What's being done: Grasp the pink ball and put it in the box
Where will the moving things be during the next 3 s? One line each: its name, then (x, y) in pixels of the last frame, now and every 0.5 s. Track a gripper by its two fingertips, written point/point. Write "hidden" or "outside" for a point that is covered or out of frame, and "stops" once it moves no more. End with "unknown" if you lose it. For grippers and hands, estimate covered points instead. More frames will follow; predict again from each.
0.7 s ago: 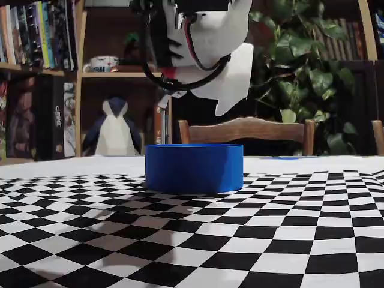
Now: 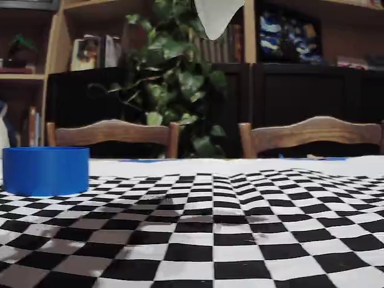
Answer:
white robot gripper: (213, 39)/(211, 35) (215, 52)/(214, 48) (217, 65)/(216, 61) (219, 113)/(217, 107) (220, 160)/(219, 154) (220, 170)/(219, 163) (220, 170)/(219, 163)

